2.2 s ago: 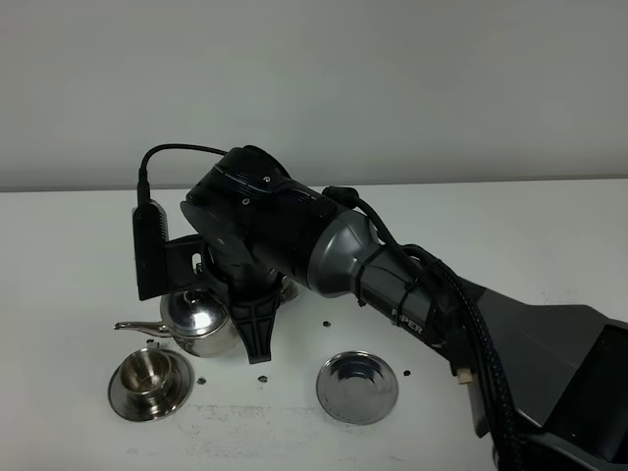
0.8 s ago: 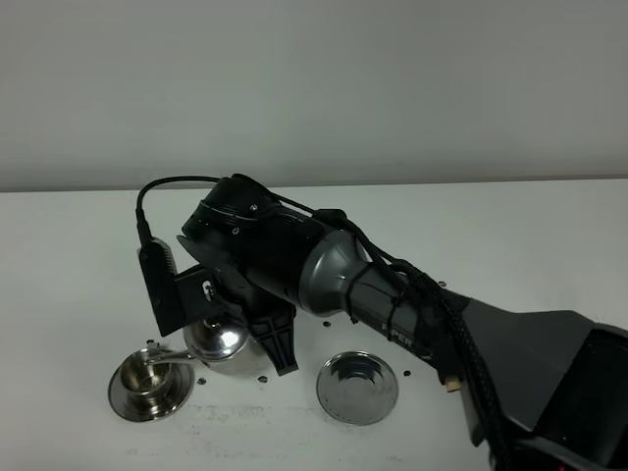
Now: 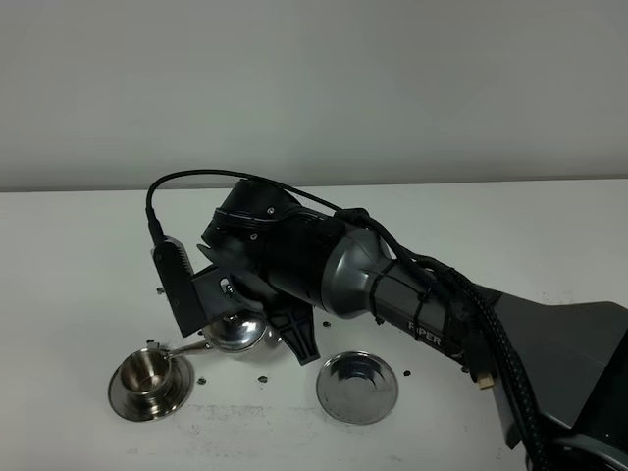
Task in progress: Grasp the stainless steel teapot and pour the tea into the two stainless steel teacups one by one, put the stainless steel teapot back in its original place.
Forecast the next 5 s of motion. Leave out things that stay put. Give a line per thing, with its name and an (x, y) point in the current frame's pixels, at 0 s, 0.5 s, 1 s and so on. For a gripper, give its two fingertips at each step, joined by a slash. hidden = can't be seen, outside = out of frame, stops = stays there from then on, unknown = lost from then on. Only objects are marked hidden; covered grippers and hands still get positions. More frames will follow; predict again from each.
stainless steel teapot: (240, 324) (236, 322) (235, 321) (229, 316) (222, 314) (216, 313) (213, 316) (207, 318) (202, 319) stops
black robot gripper: (291, 321)/(287, 311) (287, 320)/(283, 310) (285, 318)/(281, 308) (281, 309)/(277, 299) (276, 305)/(272, 295) (271, 300)/(267, 291) (268, 296)/(264, 286) (264, 292)/(260, 282) (260, 287)/(256, 277) (259, 283)/(255, 274) (258, 280)/(254, 270)

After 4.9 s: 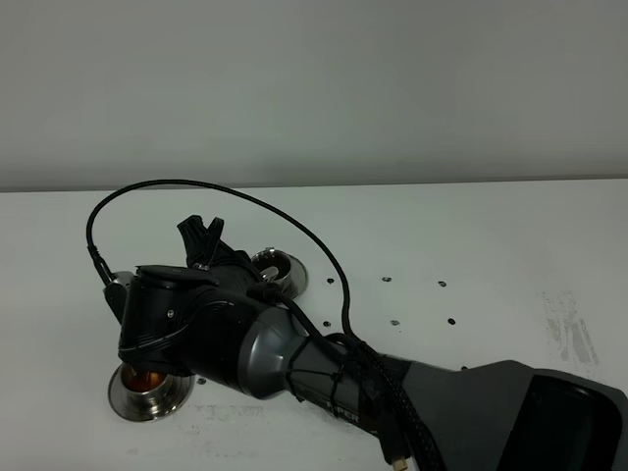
stainless steel teapot: (198, 317) (197, 315) (194, 314) (193, 313) (191, 313) (189, 313) (186, 315) (188, 310) (186, 286) (193, 294) (211, 364)
black robot gripper: (258, 281)/(254, 271) (257, 277)/(253, 267) (254, 274)/(250, 265) (253, 272)/(249, 262) (250, 271)/(246, 261) (246, 270)/(242, 260) (245, 276)/(241, 266) (248, 278)/(244, 268) (241, 291)/(241, 281) (238, 323)/(244, 314) (255, 400)/(262, 393)

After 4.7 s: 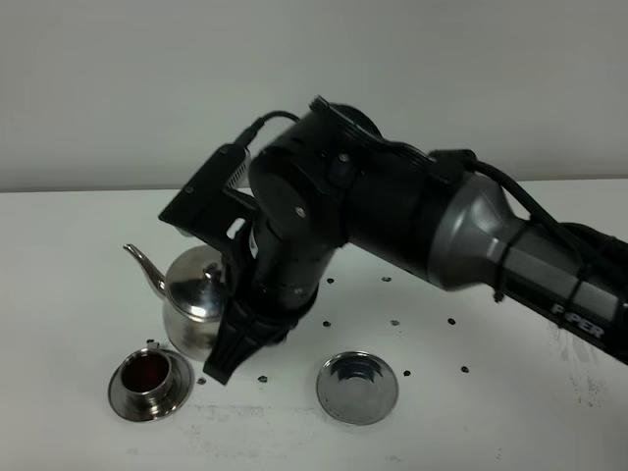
stainless steel teapot: (199, 303) (217, 398) (249, 415) (283, 389) (327, 354) (352, 349) (351, 357) (360, 364) stops
black robot gripper: (239, 338)/(247, 330) (263, 436)/(271, 428) (294, 450)/(302, 443) (326, 424)/(334, 417) (367, 391)/(375, 384) (390, 389)/(397, 382) (389, 397)/(396, 391) (394, 404)/(402, 397) (393, 406)/(407, 396) (390, 403)/(417, 387) (412, 365)/(442, 348)

